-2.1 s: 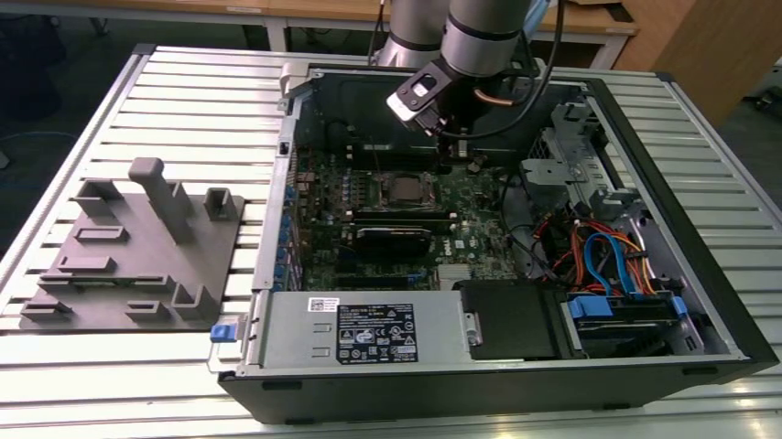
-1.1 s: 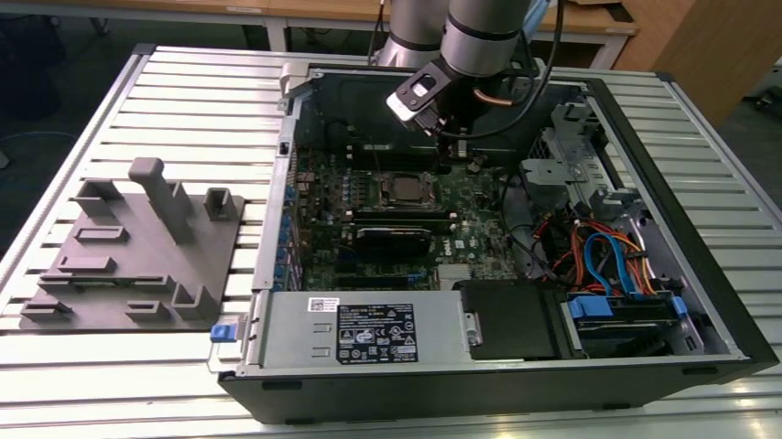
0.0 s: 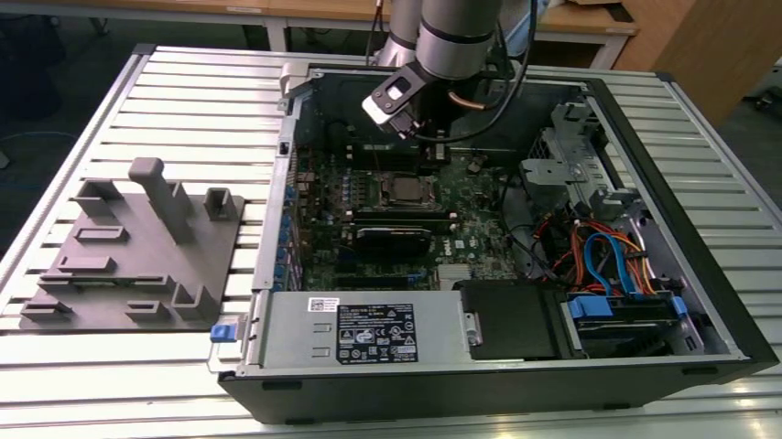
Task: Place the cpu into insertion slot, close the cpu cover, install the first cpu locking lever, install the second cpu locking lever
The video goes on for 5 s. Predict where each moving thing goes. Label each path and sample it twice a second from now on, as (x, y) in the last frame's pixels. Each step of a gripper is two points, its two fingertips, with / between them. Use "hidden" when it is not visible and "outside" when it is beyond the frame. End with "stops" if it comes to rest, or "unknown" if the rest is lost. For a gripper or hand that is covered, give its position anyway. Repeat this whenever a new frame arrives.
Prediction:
metal cpu locking lever: (424, 188) (420, 190) (416, 191) (413, 193) (410, 195) (409, 197) stops
gripper: (422, 181)/(422, 181) (415, 183)/(415, 183) (407, 185)/(407, 185) (400, 187)/(400, 187) (394, 188)/(394, 188) (392, 191)/(392, 191) stops

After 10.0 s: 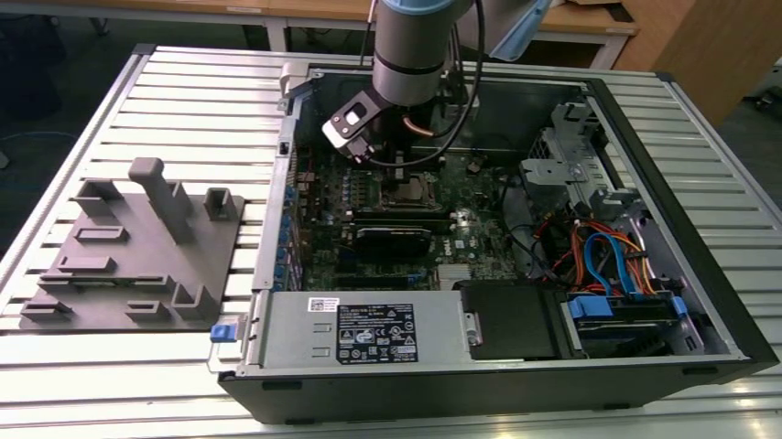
gripper: (389, 194)/(389, 194) (389, 193)/(389, 193) (391, 193)/(391, 193) (396, 193)/(396, 193) (403, 193)/(403, 193) (406, 193)/(406, 193) (406, 193)/(406, 193) (406, 192)/(406, 192) (406, 190)/(406, 190) stops

